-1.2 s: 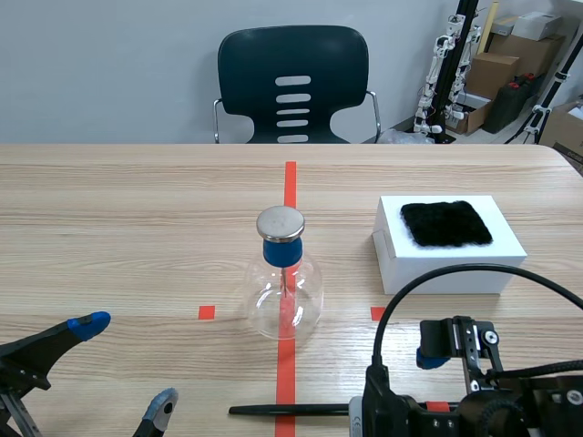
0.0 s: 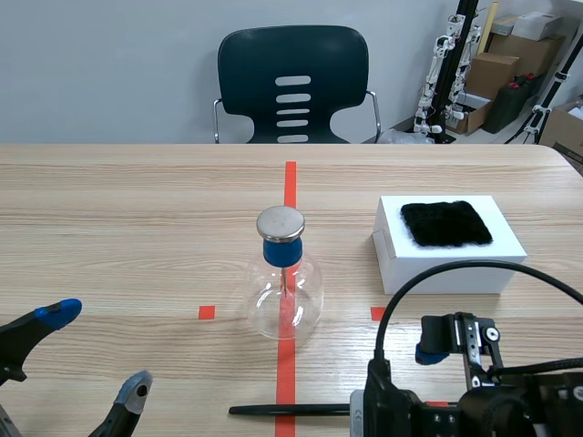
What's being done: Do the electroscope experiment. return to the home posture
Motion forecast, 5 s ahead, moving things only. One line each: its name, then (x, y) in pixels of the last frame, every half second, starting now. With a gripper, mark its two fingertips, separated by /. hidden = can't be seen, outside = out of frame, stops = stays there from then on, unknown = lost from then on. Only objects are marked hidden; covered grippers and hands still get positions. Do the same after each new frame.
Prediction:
robot's left gripper: (85, 310)/(143, 370) (36, 311)/(101, 385) outside outside/(10, 368) outside/(34, 363) outside/(36, 332) outside/(65, 303) outside/(65, 303) outside/(68, 303) (8, 159)/(94, 301) (39, 188)/(115, 310)
robot's right gripper: outside/(420, 378) (423, 435)/(449, 325) (460, 394)/(532, 268) (532, 283)/outside (510, 315)/outside (474, 373)/(563, 265) (472, 351)/(562, 246) stops

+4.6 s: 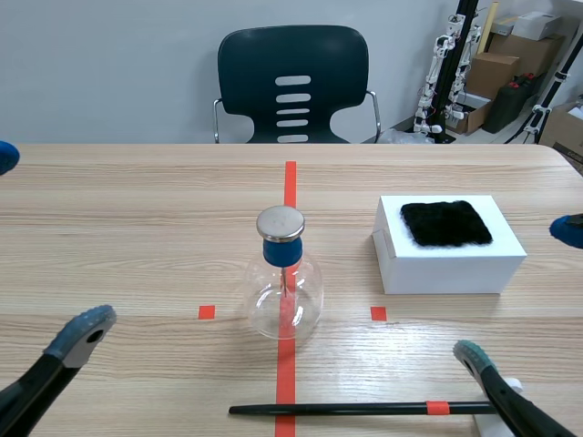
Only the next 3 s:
robot's left gripper: (20, 169)/(103, 304) (42, 191)/(117, 312) (35, 187)/(111, 299) (17, 180)/(97, 279) (16, 183)/(93, 278) stops

